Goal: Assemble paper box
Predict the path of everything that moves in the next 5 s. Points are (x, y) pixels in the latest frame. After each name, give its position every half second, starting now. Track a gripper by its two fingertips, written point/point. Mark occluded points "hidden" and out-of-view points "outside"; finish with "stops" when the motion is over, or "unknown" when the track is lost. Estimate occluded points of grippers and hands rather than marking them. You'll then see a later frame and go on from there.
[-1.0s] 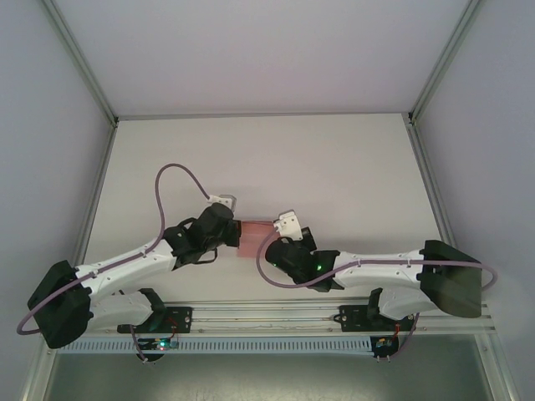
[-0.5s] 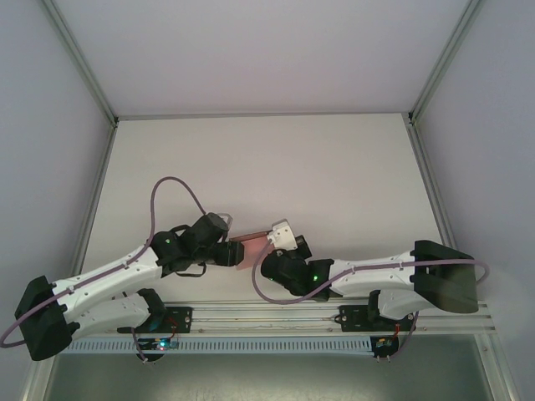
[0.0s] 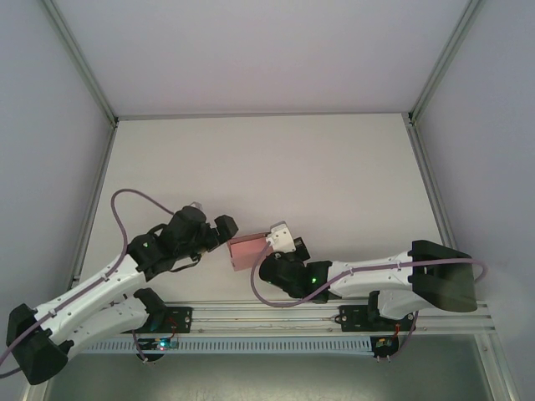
pink paper box: (254, 251) (255, 252) (255, 253) (255, 253) (256, 254) (255, 257) (254, 258) (255, 258) (256, 261) (257, 261) (265, 243)
robot's left gripper: (211, 242)/(234, 227) (224, 252)/(237, 233) (229, 247)/(240, 235) (228, 247)/(239, 239) (229, 245)/(242, 239) (227, 250)/(236, 246) (227, 247)/(229, 247) (226, 247)/(233, 246) (220, 242)/(248, 241) (187, 214)/(217, 206) (173, 222)/(204, 214)
robot's right gripper: (279, 234)/(279, 234) (279, 235)/(279, 235) (279, 238)/(281, 237) (277, 244)/(294, 235) (276, 235)/(293, 227) (275, 239)/(282, 237) (272, 238)/(278, 236) (273, 236)/(278, 235) (275, 236)/(288, 232) (266, 237)/(282, 212) (262, 269)/(252, 243)

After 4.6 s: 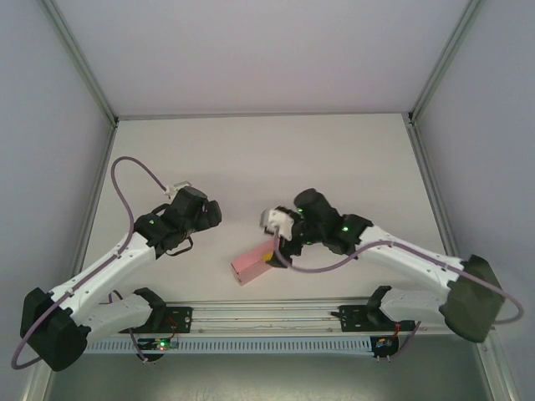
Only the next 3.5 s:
pink paper box: (257, 261) (267, 239) (276, 216) (284, 216) stops
robot's left gripper: (183, 218)/(213, 209) (170, 224)/(200, 215) (162, 225)/(193, 216) (158, 225)/(189, 215) (128, 210)/(158, 198) (144, 199)/(173, 193) (153, 187)/(182, 184) (153, 188)/(182, 184)
robot's right gripper: (263, 255)/(268, 223) (260, 265)/(252, 245) (275, 216)/(276, 205) (277, 247)/(279, 218) (352, 186)/(385, 184) (341, 184)/(370, 180) (348, 182)/(377, 182) (349, 182)/(377, 182)

